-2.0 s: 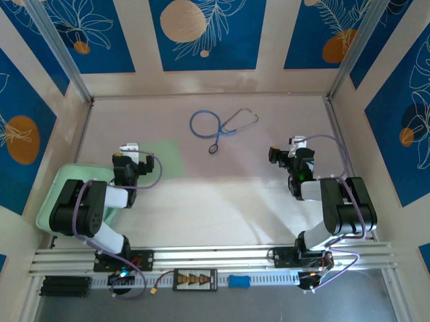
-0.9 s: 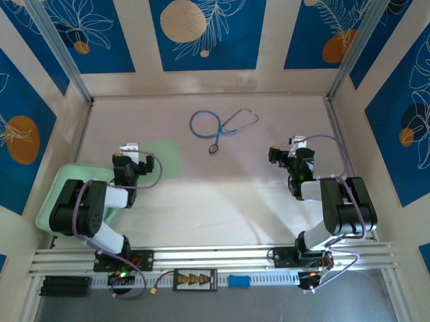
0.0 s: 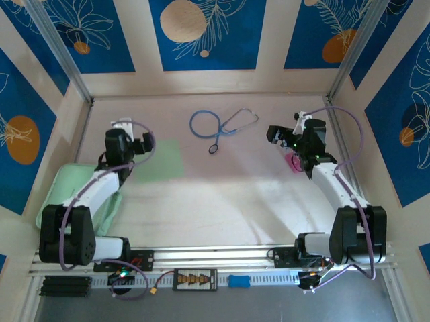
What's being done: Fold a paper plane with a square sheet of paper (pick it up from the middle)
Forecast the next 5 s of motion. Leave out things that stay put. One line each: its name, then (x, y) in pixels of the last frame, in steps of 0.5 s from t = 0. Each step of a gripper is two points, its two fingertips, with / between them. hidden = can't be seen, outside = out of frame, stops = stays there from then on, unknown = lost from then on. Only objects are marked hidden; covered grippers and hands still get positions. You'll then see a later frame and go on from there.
light green square paper: (159, 161) (159, 161) (159, 161) (178, 175) (192, 191) (195, 194) stops
robot's left gripper: (124, 137)/(147, 134) (150, 156)/(169, 149) (158, 161)/(177, 153) (176, 173)/(195, 167) (197, 191)/(217, 189) (183, 185)/(205, 185) (186, 191)/(206, 191) stops
robot's right gripper: (272, 129)/(293, 133) (255, 153)/(270, 161) (246, 161)/(261, 168) (247, 168)/(263, 177) (248, 170)/(266, 179) (251, 168)/(272, 173) (252, 165)/(270, 172) (247, 178)/(266, 186) (252, 177)/(271, 189) (252, 177)/(271, 190) (249, 180)/(268, 192)

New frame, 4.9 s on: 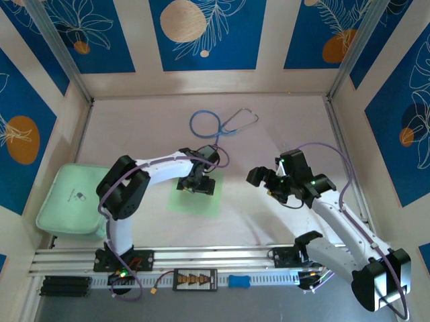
light green square paper: (196, 193) (196, 193) (197, 192) (203, 192) (216, 190) (233, 187) (229, 190) (224, 192) (221, 193) stops
robot's left gripper: (187, 190)/(207, 193) (188, 190)/(207, 193) (191, 190)/(206, 192) (201, 190)/(208, 190) (214, 188)/(220, 187) (230, 186)/(235, 184) (224, 192)/(229, 190) (217, 191)/(223, 189) (210, 191)/(218, 189) stops
robot's right gripper: (250, 180)/(268, 191) (249, 181)/(268, 192) (249, 181)/(268, 192) (260, 185)/(281, 197) (262, 185)/(281, 197) (254, 184)/(269, 194) (247, 188)/(262, 197) (245, 188)/(258, 196) (240, 184)/(252, 190) (239, 188)/(247, 193) (232, 192)/(234, 193)

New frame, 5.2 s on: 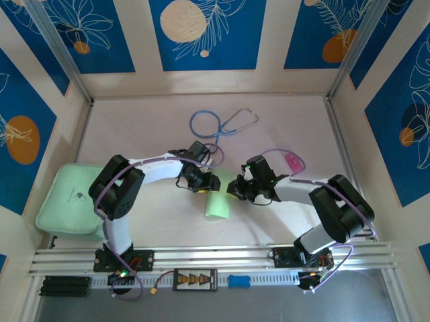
robot's right gripper: (228, 191)/(229, 192) (230, 194)/(230, 194) (233, 192)/(234, 192) (233, 192)/(233, 193) (233, 192)/(233, 193) (233, 192)/(233, 193) (236, 179)/(237, 180) (257, 187)/(259, 188) (257, 188)/(259, 190) (256, 191)/(258, 192) (254, 194)/(255, 196)

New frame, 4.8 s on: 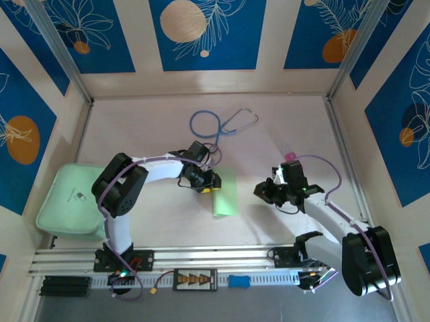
robot's left gripper: (211, 190)/(219, 188) (211, 190)/(219, 188) (211, 190)/(219, 189) (211, 191)/(219, 189) (211, 191)/(219, 189) (211, 191)/(219, 189) (211, 191)/(219, 189) (211, 191)/(219, 189) (211, 191)/(219, 189) (211, 190)/(220, 189) (213, 181)/(216, 180)
robot's right gripper: (254, 192)/(256, 193) (253, 195)/(255, 196) (253, 195)/(254, 196) (253, 195)/(254, 196) (250, 196)/(252, 198) (240, 189)/(241, 190) (246, 189)/(247, 189) (241, 190)/(242, 190) (231, 186)/(231, 186) (229, 190)/(229, 190) (230, 189)/(231, 190)

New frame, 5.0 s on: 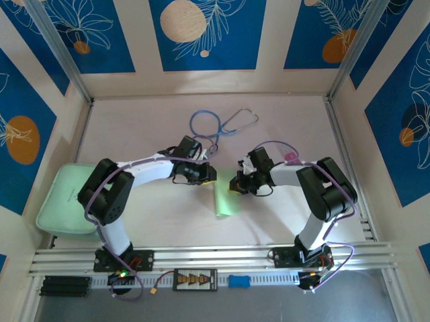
robot's left gripper: (213, 181)/(216, 180) (222, 185)/(222, 185) (218, 190)/(218, 190) (219, 191)/(219, 191) (215, 199)/(215, 199) (222, 200)/(222, 200) (215, 208)/(216, 208) (220, 208)/(220, 208) (213, 220)/(214, 220) (216, 187)/(216, 187) (220, 177)/(220, 177)

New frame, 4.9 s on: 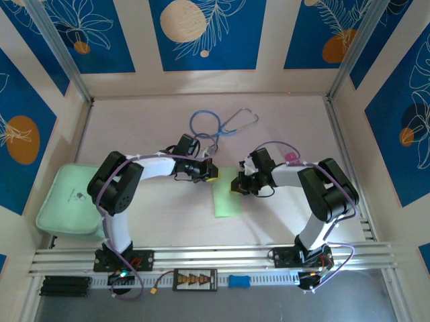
robot's left gripper: (219, 178)/(220, 177) (218, 181)/(218, 181) (218, 176)/(218, 176) (216, 175)/(217, 175) (216, 173)/(216, 173) (214, 170)/(215, 170) (211, 167)/(212, 167) (207, 163)/(209, 162) (219, 178)/(220, 178) (216, 182)/(218, 182) (217, 190)/(218, 189)

